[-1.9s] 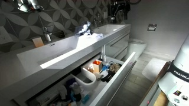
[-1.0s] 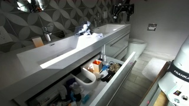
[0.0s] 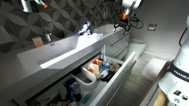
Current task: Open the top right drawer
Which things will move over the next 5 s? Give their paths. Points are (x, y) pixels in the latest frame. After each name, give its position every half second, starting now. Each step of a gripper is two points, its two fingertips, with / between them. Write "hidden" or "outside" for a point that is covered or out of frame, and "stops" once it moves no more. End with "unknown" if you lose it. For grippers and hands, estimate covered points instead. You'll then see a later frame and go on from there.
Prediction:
gripper: (124, 35)/(115, 32) (124, 37)/(116, 34) (124, 39)/(117, 36) (127, 43)/(120, 39) (125, 46)/(119, 42) (125, 46)/(119, 43) (125, 46)/(118, 42) (125, 46)/(119, 42) (126, 44)/(120, 41) (122, 45)/(117, 40) (122, 47)/(116, 42)

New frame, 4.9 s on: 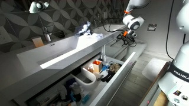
gripper: (122, 46)/(117, 42) (121, 47)/(116, 43) (119, 45)/(116, 43) (117, 44)/(116, 43) (119, 44)/(118, 43) stops

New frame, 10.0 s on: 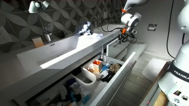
gripper: (120, 44)/(119, 44) (120, 44)/(119, 44) (120, 44)/(119, 44) (120, 44)/(119, 44) (120, 44)/(119, 44) (123, 46)/(119, 44) (125, 48)/(119, 44) (125, 48)/(119, 44) (125, 48)/(119, 44) (125, 48)/(119, 44) (123, 49)/(119, 44)

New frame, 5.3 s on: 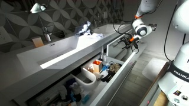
white drawer with metal bar handle: (118, 46) (118, 47) (118, 47) (119, 47) (122, 48) (129, 49) (131, 50) stops
gripper: (122, 49)/(118, 44) (121, 50)/(118, 44) (121, 50)/(119, 44) (120, 50)/(119, 43) (127, 52)/(127, 45) (139, 55)/(139, 48) (143, 56)/(145, 49) (143, 56)/(145, 49) (144, 56)/(145, 49) (144, 56)/(146, 49) (150, 59)/(152, 52)

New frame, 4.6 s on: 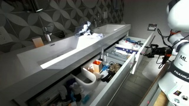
gripper: (144, 56)/(146, 49) (154, 62)/(155, 55) (162, 69)/(160, 62) (162, 68)/(160, 62) (172, 63)/(167, 57) (174, 54)/(169, 50) (171, 48)/(166, 45) (165, 40)/(159, 39) (159, 36)/(154, 36) (158, 30)/(153, 30) (155, 23)/(150, 24)

